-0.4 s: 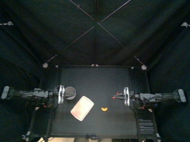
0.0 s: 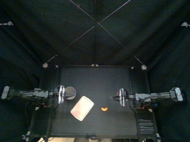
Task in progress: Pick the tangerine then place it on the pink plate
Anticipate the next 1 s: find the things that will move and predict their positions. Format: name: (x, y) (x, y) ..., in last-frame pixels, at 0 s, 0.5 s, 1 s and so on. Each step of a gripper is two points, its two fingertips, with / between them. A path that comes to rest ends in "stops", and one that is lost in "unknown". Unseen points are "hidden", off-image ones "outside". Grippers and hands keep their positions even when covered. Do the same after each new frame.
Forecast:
right gripper: (110, 98)/(110, 97) (106, 105)/(106, 98) (101, 108)/(103, 103)

